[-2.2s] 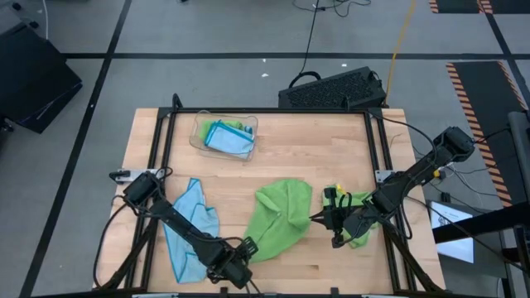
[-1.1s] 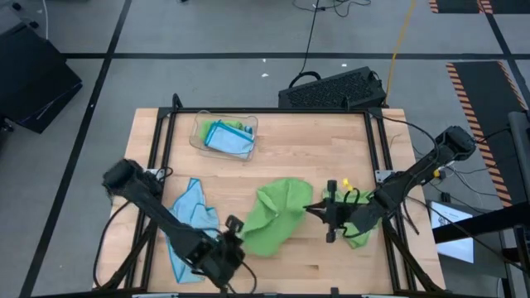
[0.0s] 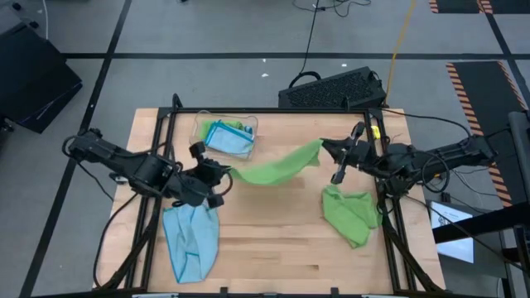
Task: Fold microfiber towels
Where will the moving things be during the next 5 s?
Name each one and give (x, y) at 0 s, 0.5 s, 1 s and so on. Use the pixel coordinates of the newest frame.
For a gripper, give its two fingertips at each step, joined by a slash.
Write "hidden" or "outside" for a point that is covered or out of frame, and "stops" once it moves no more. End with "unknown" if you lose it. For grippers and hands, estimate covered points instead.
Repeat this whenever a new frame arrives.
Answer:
green microfiber towel: (277, 167) (275, 182) (268, 180) (263, 219) (266, 229) (266, 235) (266, 237) (274, 232) (278, 228) stops
robot's left gripper: (231, 167)/(231, 168) (235, 171)/(235, 172) (230, 194)/(230, 194) (233, 257)/(233, 258) (233, 272)/(233, 273) (236, 270)/(234, 280) (244, 236)/(246, 246) (238, 222)/(241, 230) (237, 210)/(242, 218) (225, 210)/(231, 216) (221, 211)/(227, 215)
robot's right gripper: (319, 140)/(319, 140) (313, 148)/(313, 147) (312, 177)/(312, 177) (321, 224)/(321, 224) (324, 233)/(322, 229) (316, 221)/(314, 212) (296, 214)/(296, 212) (308, 200)/(308, 200) (306, 195)/(306, 195) (313, 196)/(313, 195) (311, 190)/(315, 181)

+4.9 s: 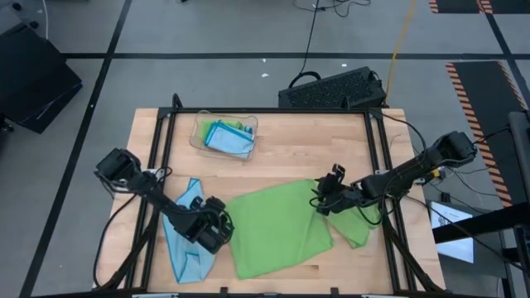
robot's left gripper: (221, 208)/(227, 213) (228, 208)/(234, 212) (229, 201)/(229, 202) (223, 209)/(229, 213) (233, 198)/(233, 198) (233, 191)/(237, 193) (218, 191)/(226, 196) (214, 202)/(220, 209) (216, 197)/(219, 206) (223, 186)/(225, 192) (230, 188)/(231, 190)
robot's right gripper: (311, 189)/(315, 180) (311, 191)/(315, 182) (292, 200)/(295, 191) stops

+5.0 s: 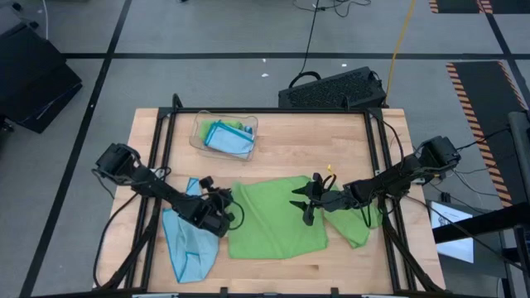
robot's left gripper: (230, 188)/(231, 190) (226, 189)/(229, 190) (224, 191)/(231, 196) (231, 192)/(235, 195) (232, 191)/(237, 194) (224, 192)/(229, 194) (230, 188)/(235, 191) (243, 196)/(243, 197) (243, 205)/(243, 206) stops
robot's right gripper: (289, 201)/(292, 192) (290, 201)/(292, 192) (290, 201)/(292, 192) (290, 201)/(292, 192) (290, 201)/(292, 192) (290, 201)/(292, 192) (290, 201)/(292, 192) (269, 199)/(271, 190) (246, 196)/(244, 183) (249, 200)/(245, 189) (253, 211)/(248, 201)

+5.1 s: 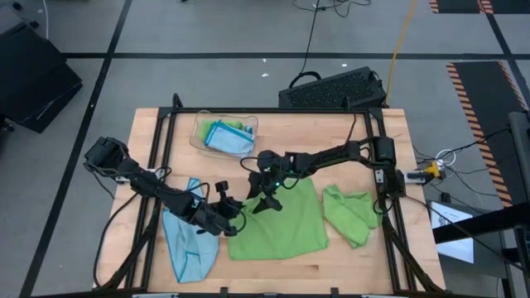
robot's left gripper: (246, 204)/(246, 204) (246, 203)/(246, 204) (243, 197)/(243, 198) (242, 195)/(242, 196) (242, 195)/(242, 196) (242, 194)/(242, 194) (242, 194)/(242, 194) (242, 194)/(242, 194) (242, 195)/(242, 195) (242, 198)/(242, 199) (235, 202)/(240, 211)
robot's right gripper: (252, 212)/(247, 202) (246, 204)/(244, 201) (243, 197)/(243, 196) (245, 197)/(244, 195) (246, 190)/(244, 180) (250, 198)/(248, 189) (247, 205)/(243, 196) (246, 203)/(244, 198) (243, 200)/(242, 198) (242, 189)/(242, 189) (248, 177)/(248, 177)

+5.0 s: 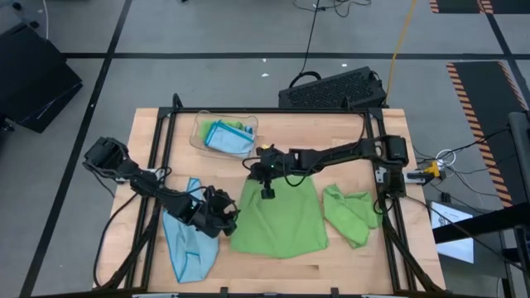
green microfiber towel: (279, 217) (281, 214) (281, 214) (280, 209) (277, 205) (272, 200) (251, 212) (253, 209) (254, 204) (254, 231) (258, 226)
robot's left gripper: (235, 202)/(240, 211) (233, 211)/(238, 218) (236, 225)/(243, 232) (235, 228)/(238, 231) (228, 215)/(228, 215) (227, 199)/(227, 199) (221, 212)/(221, 212) (206, 175)/(207, 176) (215, 195)/(215, 196) (213, 236)/(213, 236) (217, 189)/(217, 190)
robot's right gripper: (248, 177)/(248, 177) (250, 168)/(250, 168) (251, 166)/(251, 166) (253, 159)/(253, 159) (258, 158)/(258, 158) (269, 165)/(269, 165) (281, 194)/(281, 194) (282, 182)/(282, 182) (281, 188)/(281, 188) (291, 221)/(291, 221) (291, 189)/(291, 189)

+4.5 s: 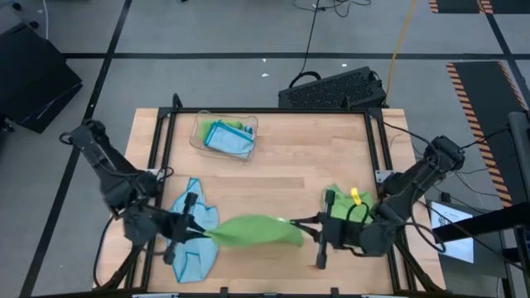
green microfiber towel: (254, 231) (258, 226) (261, 222) (262, 225) (262, 227) stops
robot's left gripper: (213, 236)/(213, 236) (217, 189)/(217, 190) (222, 190)/(222, 190) (220, 208)/(220, 209) (224, 225)/(224, 226) (225, 232)/(225, 233) (228, 237)/(228, 237) (227, 239)/(227, 239) (228, 244)/(228, 244) (227, 248)/(227, 250) (227, 250)/(225, 263)
robot's right gripper: (291, 221)/(291, 221) (291, 189)/(291, 189) (291, 179)/(291, 179) (289, 199)/(289, 199) (291, 208)/(291, 208) (295, 214)/(295, 214) (295, 221)/(295, 221) (295, 223)/(295, 223) (294, 228)/(294, 228) (295, 231)/(295, 228) (300, 239)/(300, 233)

